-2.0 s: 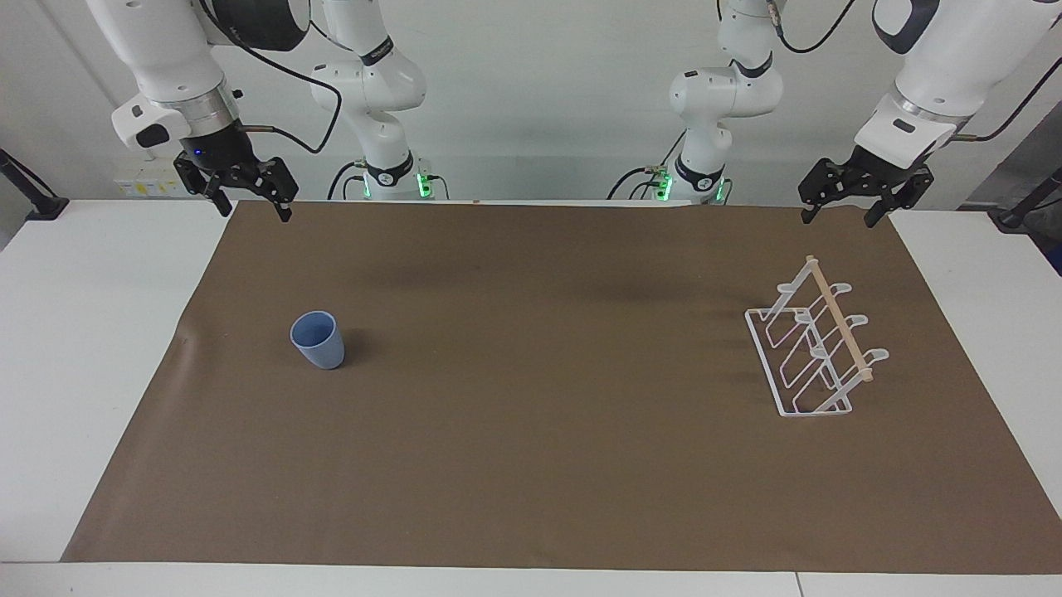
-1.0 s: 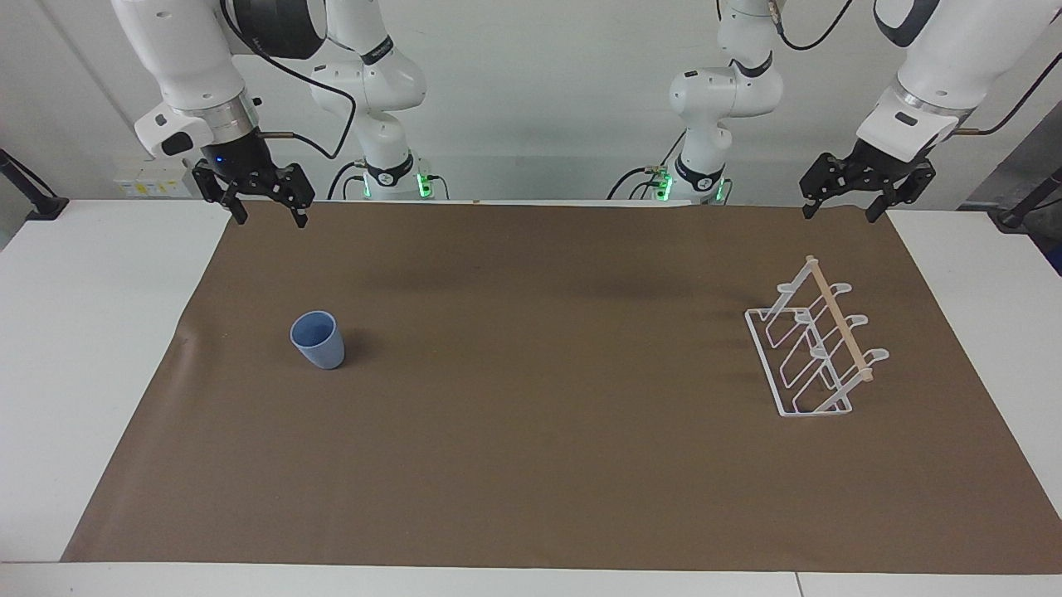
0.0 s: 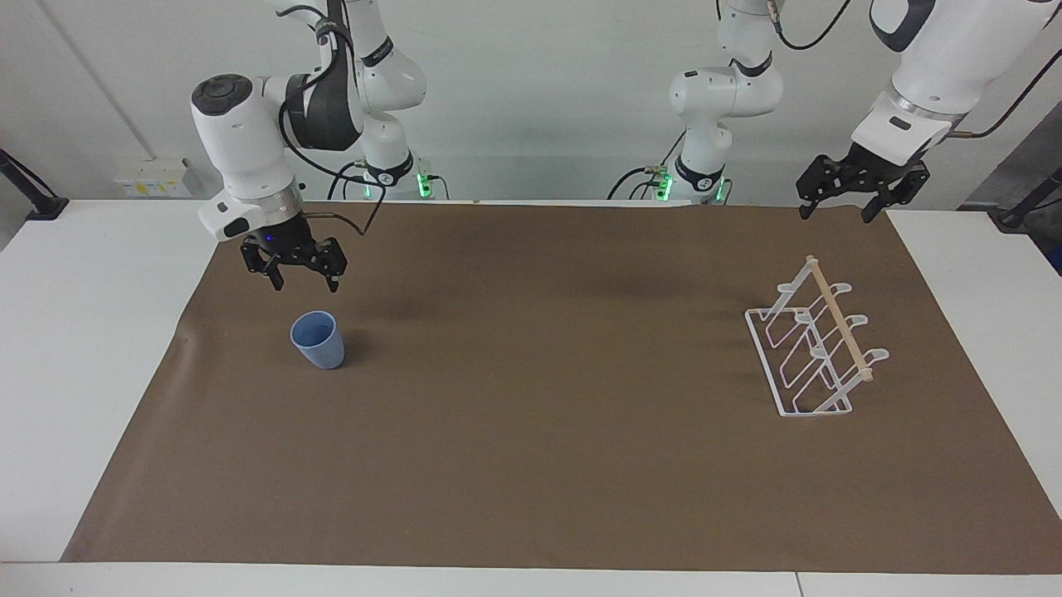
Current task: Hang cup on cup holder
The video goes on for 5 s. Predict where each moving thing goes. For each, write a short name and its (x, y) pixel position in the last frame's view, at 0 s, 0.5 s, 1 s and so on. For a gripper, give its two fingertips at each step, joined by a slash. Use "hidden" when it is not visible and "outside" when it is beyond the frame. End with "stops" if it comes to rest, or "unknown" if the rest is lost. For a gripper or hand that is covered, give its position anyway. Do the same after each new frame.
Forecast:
blue cup: (319, 340) (319, 340) (319, 340) (319, 340) (320, 340) (324, 342) (325, 342) (357, 339) (463, 325) (550, 298) (605, 258)
robot's left gripper: (806, 213)/(865, 215) (805, 214)/(863, 215) (804, 215)/(862, 217) (805, 217)/(863, 218) (804, 217)/(862, 219) (804, 217)/(862, 219) (801, 215)/(858, 217) (801, 215)/(858, 217) (788, 220)/(836, 217) (771, 225)/(792, 208) (756, 236)/(740, 203)
robot's right gripper: (291, 318)/(340, 320) (298, 331)/(346, 333) (308, 332)/(357, 333) (318, 334)/(365, 334) (332, 337)/(356, 337) (342, 338)/(345, 338) (344, 338)/(346, 338) (380, 335)/(383, 334) (472, 315)/(474, 314) (552, 280)/(553, 278) (603, 237)/(604, 234)

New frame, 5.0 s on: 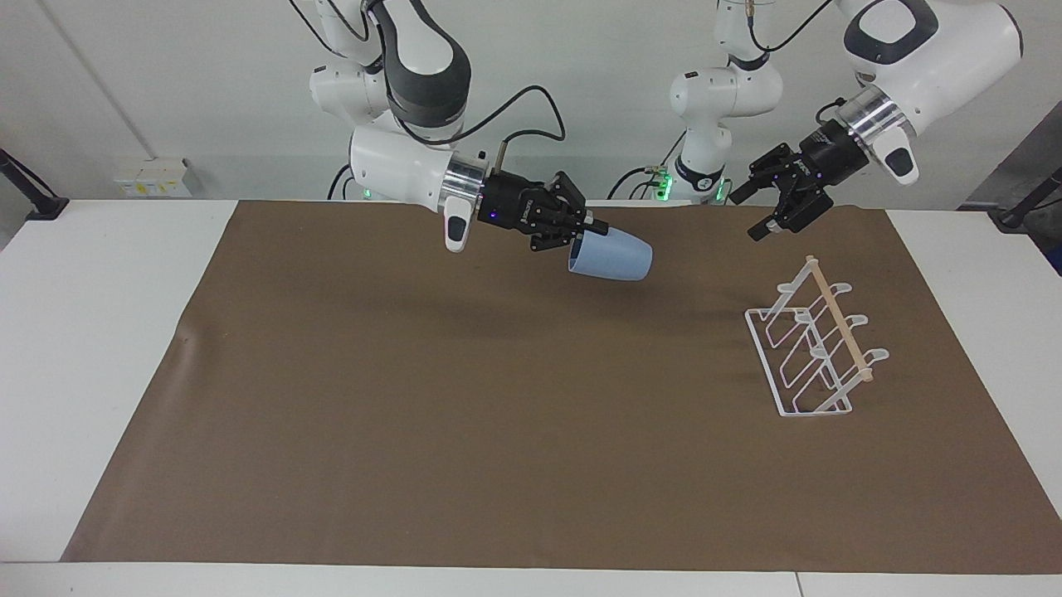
blue cup: (611, 254) (657, 224) (681, 203) (690, 194) (689, 195) (689, 196) (686, 193) (681, 189) (700, 203) (754, 239) (813, 275)
robot's left gripper: (755, 235)/(736, 202) (742, 226)/(718, 192) (729, 226)/(704, 193) (737, 227)/(708, 195) (718, 215)/(698, 187) (715, 214)/(701, 194) (708, 210)/(697, 191) (702, 208)/(693, 189) (721, 218)/(715, 200) (782, 246)/(784, 227) (842, 268)/(851, 247)
robot's right gripper: (606, 234)/(608, 231) (653, 199)/(655, 196) (679, 176)/(680, 173) (684, 170)/(686, 167) (683, 172)/(685, 169) (684, 172)/(686, 168) (682, 176)/(687, 165) (663, 194)/(686, 146) (658, 198)/(687, 145) (622, 230)/(663, 178) (539, 246)/(579, 202)

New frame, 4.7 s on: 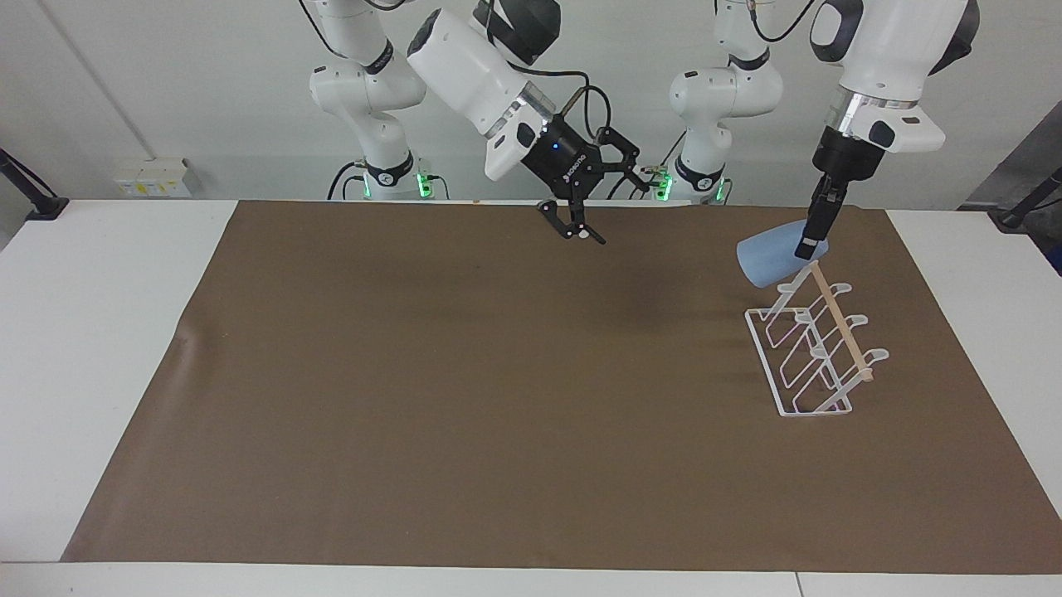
blue cup: (782, 254) (832, 288) (849, 330) (847, 337) (827, 339) (815, 346) (805, 365) stops
robot's left gripper: (804, 254)/(809, 234) (855, 283)/(866, 261) (865, 330)/(879, 305) (856, 340)/(871, 314) (842, 342)/(858, 316) (824, 347)/(843, 322) (817, 350)/(838, 323) (842, 342)/(870, 310) (828, 297)/(868, 270) (810, 268)/(861, 258) (803, 224)/(859, 218)
robot's right gripper: (606, 240)/(646, 192) (496, 250)/(539, 210) (339, 260)/(399, 239) (255, 254)/(317, 244) (265, 259)/(324, 253) (257, 249)/(316, 246) stops

